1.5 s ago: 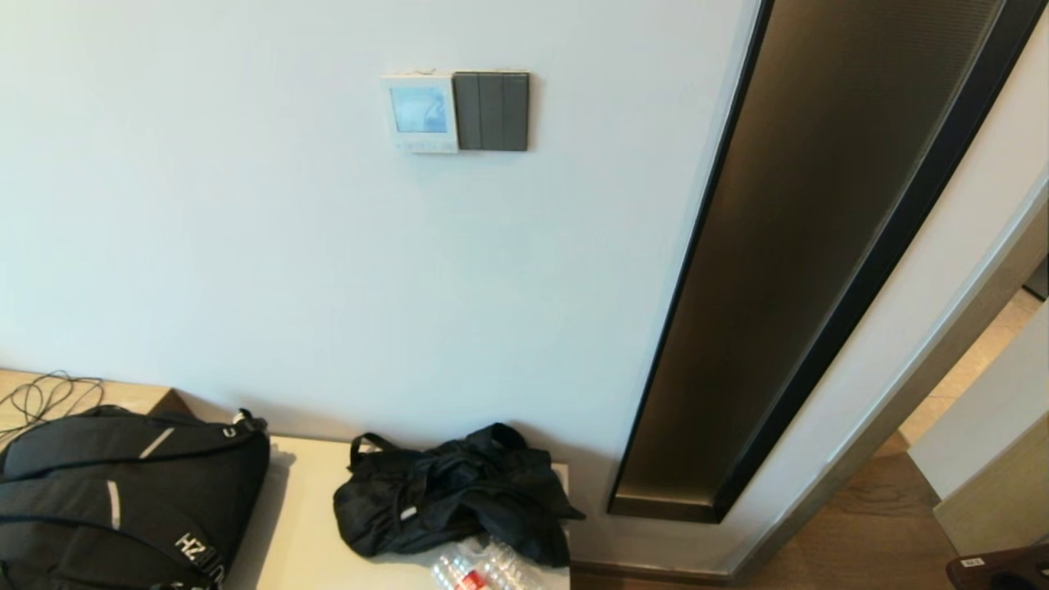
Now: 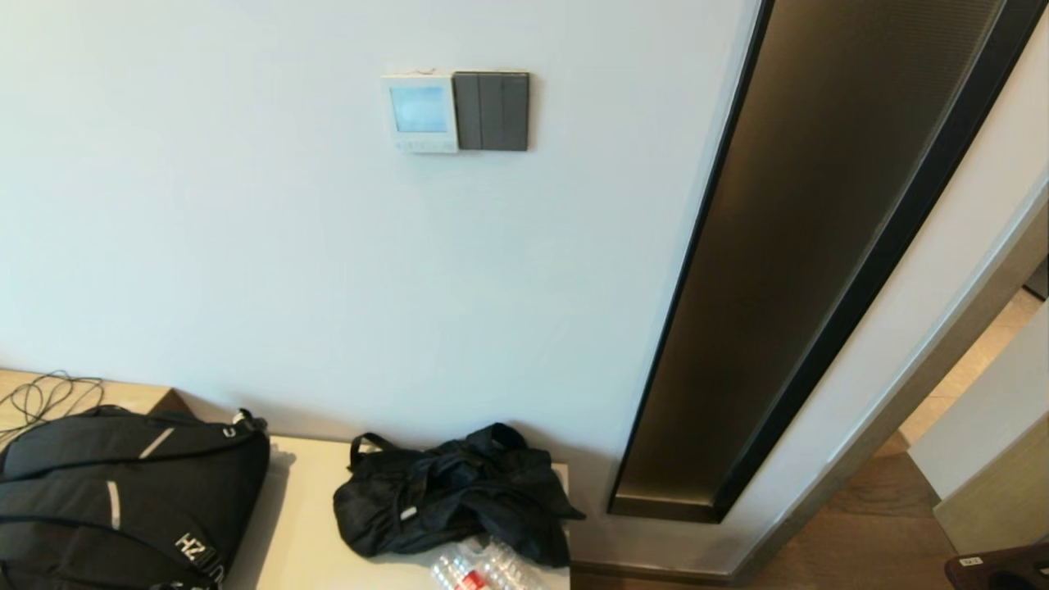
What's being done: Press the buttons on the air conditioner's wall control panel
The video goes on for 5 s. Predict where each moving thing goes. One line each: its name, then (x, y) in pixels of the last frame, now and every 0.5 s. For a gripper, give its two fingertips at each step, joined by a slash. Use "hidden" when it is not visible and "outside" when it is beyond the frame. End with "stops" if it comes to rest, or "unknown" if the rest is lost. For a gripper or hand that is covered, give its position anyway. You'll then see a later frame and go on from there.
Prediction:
robot's left gripper: outside outside (276, 124)/(277, 123) (384, 128)/(385, 128) (423, 115)/(424, 115) (453, 121)/(455, 121) (456, 128)/(457, 127) (459, 139)/(460, 139) (449, 139)/(450, 139) (449, 145)/(451, 145) (430, 139)/(431, 139)

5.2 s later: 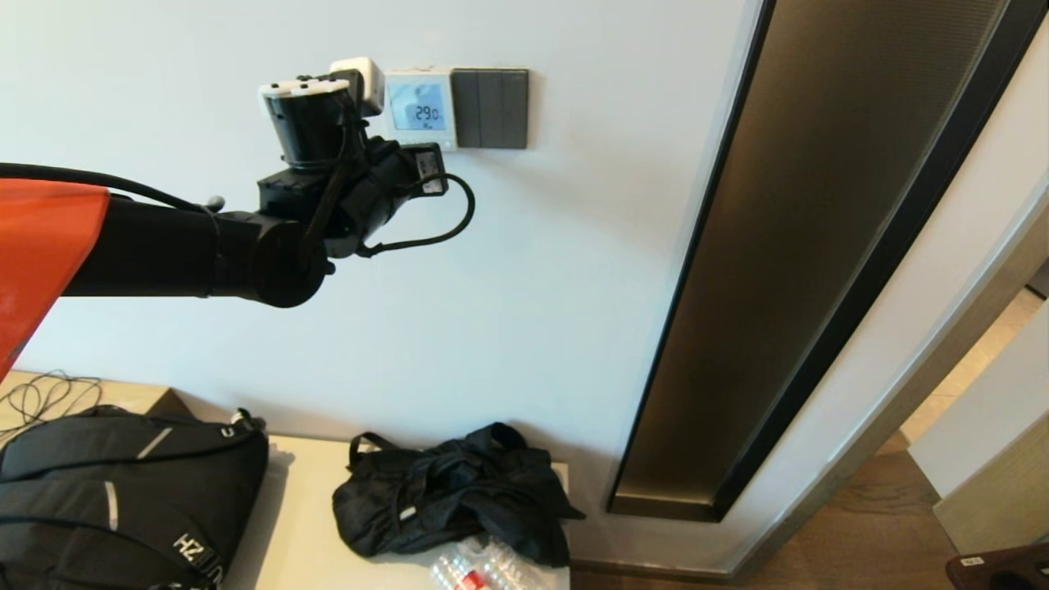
robot's left gripper: (421, 137)/(423, 137) (401, 132)/(403, 132) (397, 131)/(398, 131) (400, 140)/(402, 140) (402, 135)/(404, 135) (408, 139)/(409, 139) (409, 140)/(410, 140) (408, 137)/(409, 137) (401, 140)/(402, 140) (407, 134)/(409, 134) (419, 132)/(420, 132)

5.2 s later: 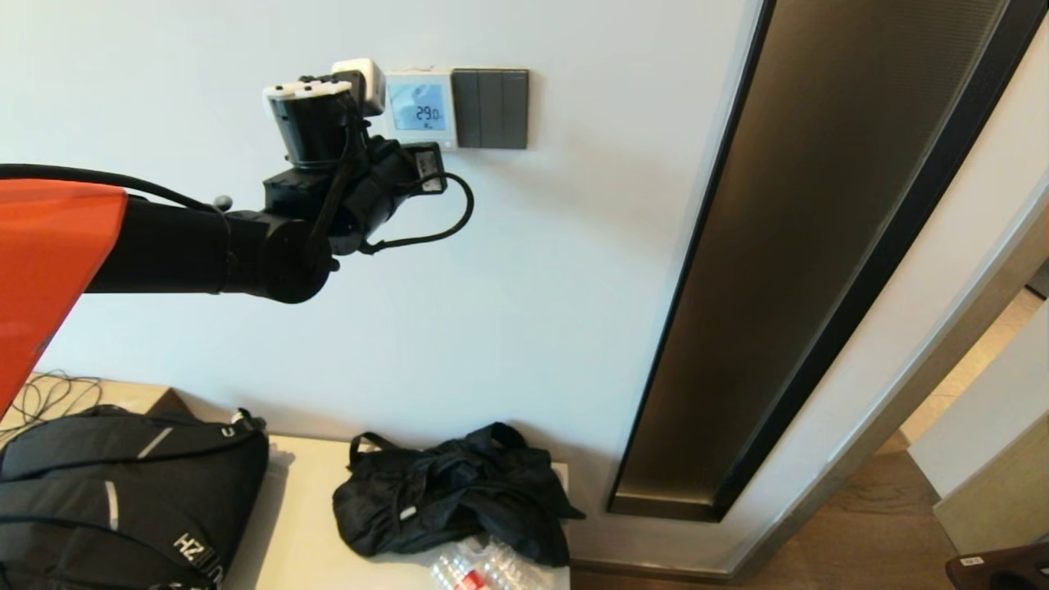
robot's left gripper: (420, 135)/(422, 135) (429, 139)/(431, 139) (433, 138)/(434, 138) (435, 140)/(437, 140) (425, 140)/(426, 140) (421, 132)/(422, 132) (425, 135)/(427, 135) (430, 136)/(432, 136) (428, 137)/(429, 137) (417, 139)/(418, 139) (371, 132)/(372, 132)

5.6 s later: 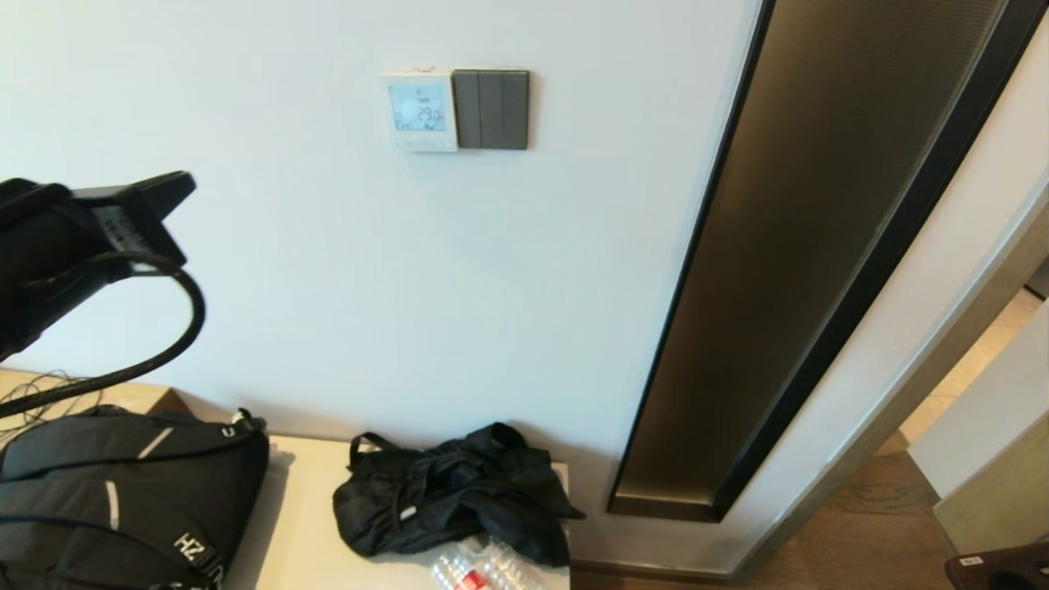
robot's left gripper: (177, 159)/(179, 159) outside outside outside outside outside stops

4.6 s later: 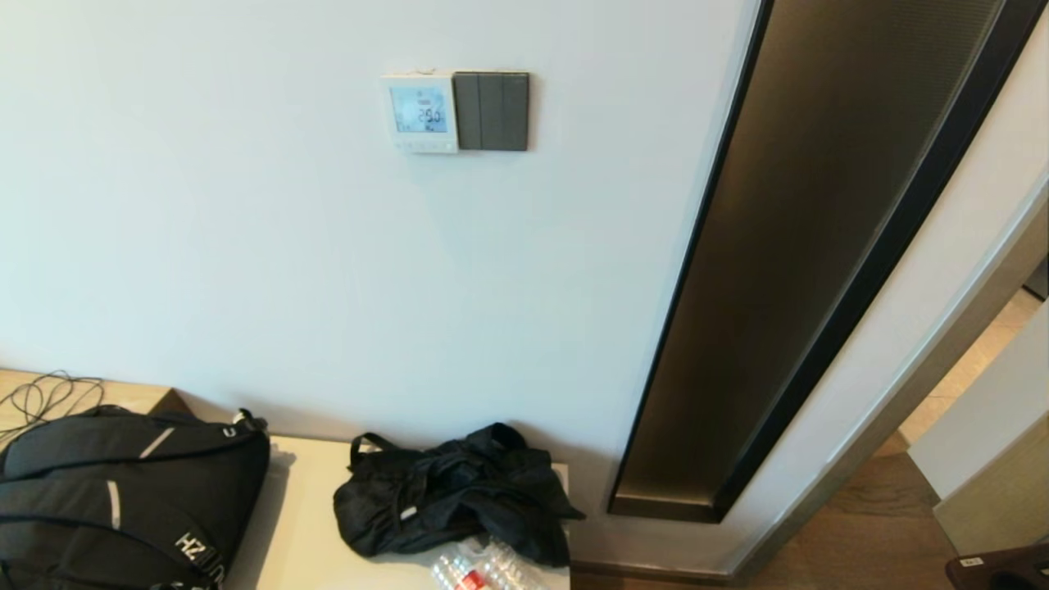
robot's left gripper: outside outside outside outside outside outside outside outside (296, 193)/(298, 193) (433, 149)/(434, 149) (470, 134)/(472, 134)

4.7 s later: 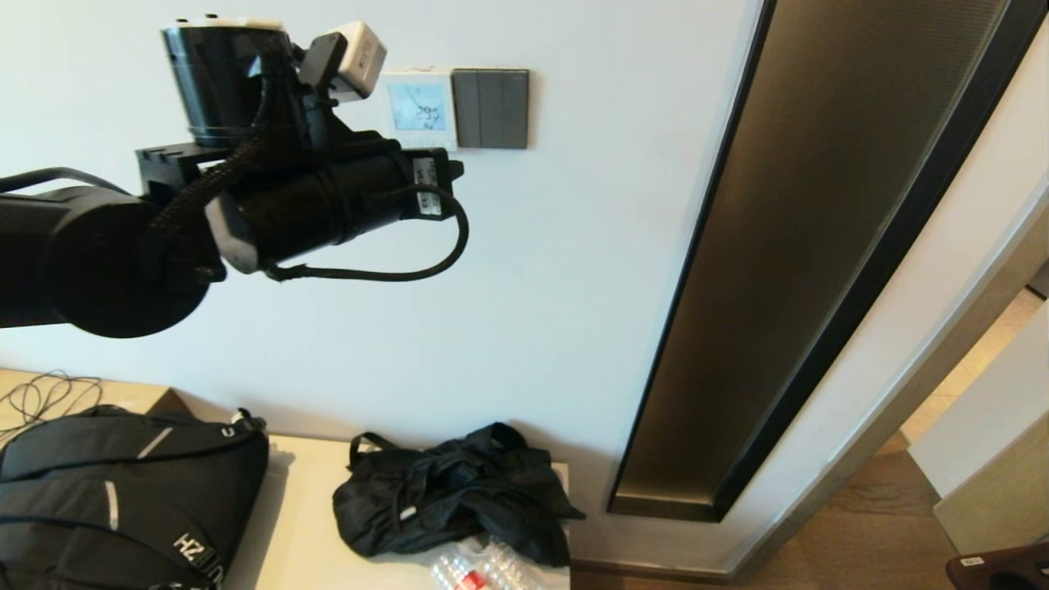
robot's left gripper: (457, 152)/(459, 152) (479, 139)/(480, 138) (456, 136)/(458, 136) (458, 137)/(460, 137) (457, 137)/(458, 137) (444, 141)/(445, 141) (436, 139)/(437, 139) (403, 138)/(404, 138) (214, 199)/(216, 199) (44, 378)/(46, 377) (102, 568)/(104, 569)

